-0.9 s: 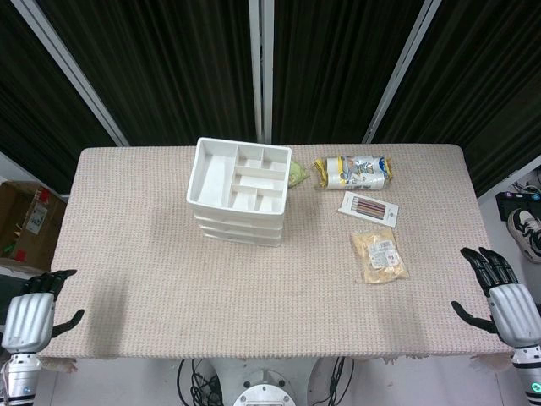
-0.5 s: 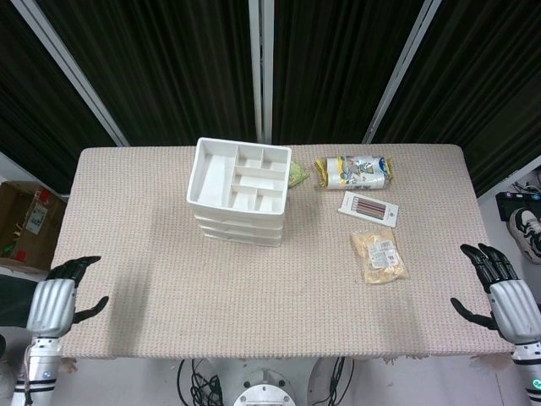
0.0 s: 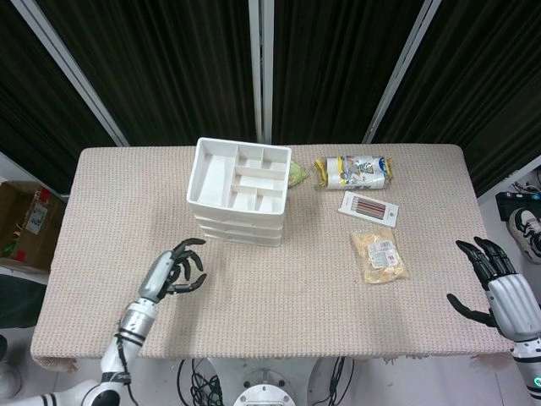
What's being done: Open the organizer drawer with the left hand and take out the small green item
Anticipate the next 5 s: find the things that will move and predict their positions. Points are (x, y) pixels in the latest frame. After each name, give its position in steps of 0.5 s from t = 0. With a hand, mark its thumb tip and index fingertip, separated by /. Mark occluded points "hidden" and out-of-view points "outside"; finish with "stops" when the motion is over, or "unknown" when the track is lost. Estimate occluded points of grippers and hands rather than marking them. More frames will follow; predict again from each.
clear plastic drawer: (243, 213) (243, 213) (243, 213) (243, 213) (242, 216) (240, 220) (240, 220) (240, 220) (240, 226) (237, 242) (235, 251)
left robot hand: (205, 276)/(205, 242) (247, 261)/(245, 236) (248, 253)/(244, 231) (248, 248)/(249, 231) (245, 250)/(247, 236) (241, 261)/(243, 245) (223, 274)/(221, 244) (222, 267)/(225, 240) (220, 266)/(226, 246) (218, 281)/(224, 264) (216, 292)/(225, 271)
right robot hand: (448, 295)/(457, 242) (449, 296)/(458, 243) (453, 298)/(462, 245) (455, 299)/(464, 245) (453, 299)/(462, 247) (451, 301)/(460, 249) (452, 303)/(460, 250) (455, 303)/(464, 250) stops

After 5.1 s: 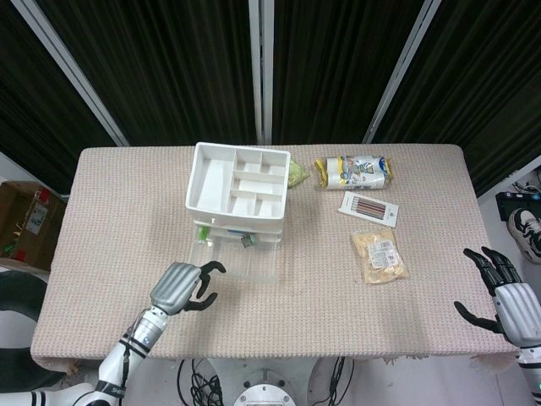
small green cube-shaped item: (249, 240) (249, 240) (249, 240) hidden hidden hidden hidden hidden hidden (230, 321) (230, 321)
left robot hand: (216, 294)/(225, 271) (218, 270)/(227, 248) (246, 246)/(257, 236) (265, 240)/(246, 236) (264, 237)/(246, 235) (257, 239)/(244, 237) (252, 265)/(240, 262) (259, 301)/(243, 298) (235, 284)/(225, 269) (131, 269)/(129, 232) (64, 292)/(44, 251)

